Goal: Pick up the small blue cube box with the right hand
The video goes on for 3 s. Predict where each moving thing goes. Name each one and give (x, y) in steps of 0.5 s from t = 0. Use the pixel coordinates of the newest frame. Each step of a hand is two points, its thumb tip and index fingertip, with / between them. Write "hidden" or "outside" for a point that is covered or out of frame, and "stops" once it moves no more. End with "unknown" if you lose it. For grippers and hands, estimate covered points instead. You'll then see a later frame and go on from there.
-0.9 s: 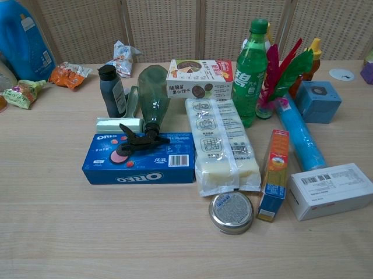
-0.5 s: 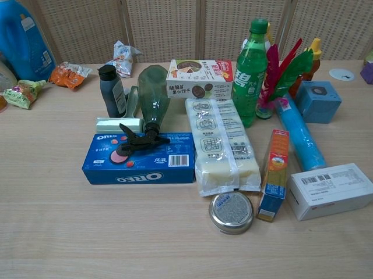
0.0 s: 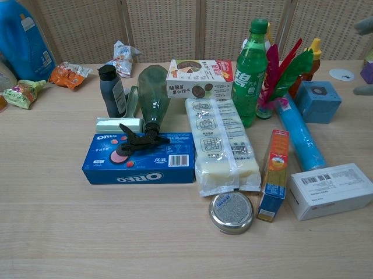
small blue cube box: (318, 102) (318, 102) (318, 102) (317, 102) (318, 105) (340, 84) (361, 48)
five-fingered robot hand: (354, 91)/(356, 27) (329, 100)/(328, 51) (319, 109)/(319, 67) (314, 112)/(316, 72) (312, 109)/(315, 83) (339, 90)/(341, 58) outside

